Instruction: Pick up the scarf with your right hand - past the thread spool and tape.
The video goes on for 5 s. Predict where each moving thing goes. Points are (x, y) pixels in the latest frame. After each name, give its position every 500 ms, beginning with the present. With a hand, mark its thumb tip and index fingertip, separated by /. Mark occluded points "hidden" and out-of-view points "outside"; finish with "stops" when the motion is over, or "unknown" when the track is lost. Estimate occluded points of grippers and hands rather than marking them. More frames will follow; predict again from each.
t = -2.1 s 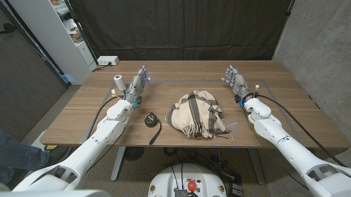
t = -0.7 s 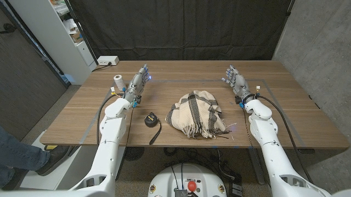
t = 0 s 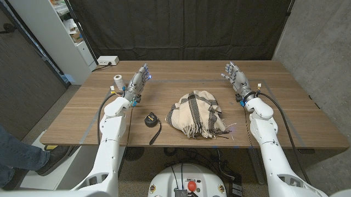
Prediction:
right robot hand: (233, 68)/(231, 62) (231, 66)/(230, 60) (231, 65)/(230, 59) (230, 63)/(229, 57) (228, 61)/(228, 55) (226, 59)/(225, 53) (224, 59)/(219, 50) (222, 58)/(217, 48) (220, 58)/(215, 47) (217, 59)/(213, 46) (215, 60)/(211, 46)

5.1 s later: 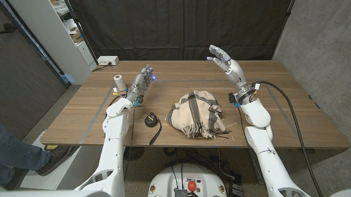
right robot hand: (214, 60)/(211, 46) (211, 61)/(208, 47) (207, 65)/(205, 49) (203, 70)/(200, 53) (198, 76)/(195, 58) (194, 81)/(191, 62) (191, 85)/(188, 66) (190, 89)/(186, 70) (188, 91)/(184, 73) (187, 95)/(183, 76) (187, 99)/(183, 78)

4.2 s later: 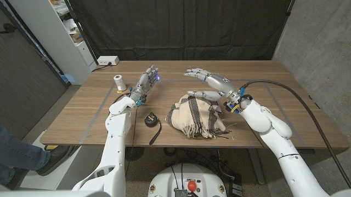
right robot hand: (188, 92)/(184, 74) (187, 96)/(183, 76) (186, 100)/(182, 78) (186, 104)/(182, 80) (185, 106)/(181, 82) (184, 108)/(180, 83) (184, 110)/(180, 84) (184, 112)/(181, 86) (184, 114)/(181, 89) (184, 116)/(182, 92) (184, 117)/(182, 94)

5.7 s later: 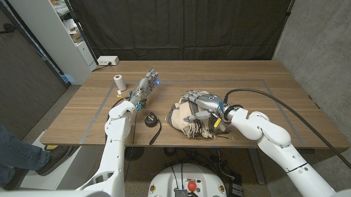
right robot hand: (184, 119)/(182, 97) (184, 121)/(182, 99) (185, 122)/(182, 101) (186, 123)/(182, 102) (187, 123)/(182, 103) (188, 124)/(182, 105) (190, 124)/(183, 106) (191, 123)/(184, 107) (192, 122)/(185, 108) (193, 120)/(187, 108) (194, 119)/(188, 107)

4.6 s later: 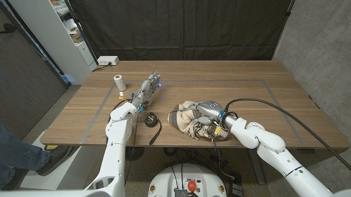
cream plaid scarf: (197, 120) (197, 119) (197, 119) (197, 118) (197, 117) (197, 116) (197, 114) (197, 112) (197, 110) (197, 108) (197, 105)
right robot hand: (194, 120)/(187, 108) (194, 118)/(188, 107) (195, 117)/(189, 106) (195, 116)/(190, 105) (196, 113)/(191, 103) (196, 111)/(191, 100) (196, 109)/(190, 98) (197, 106)/(191, 95) (198, 103)/(192, 92) (199, 100)/(193, 89) (200, 97)/(193, 85)

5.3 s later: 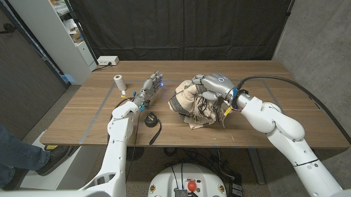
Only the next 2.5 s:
cream plaid scarf: (197, 103) (196, 100) (197, 96) (199, 91) (200, 88) (201, 86)
right robot hand: (200, 95)/(192, 83) (199, 91)/(192, 79) (201, 86)/(195, 74) (204, 81)/(198, 68) (206, 78)/(200, 64) (207, 76)/(201, 61)

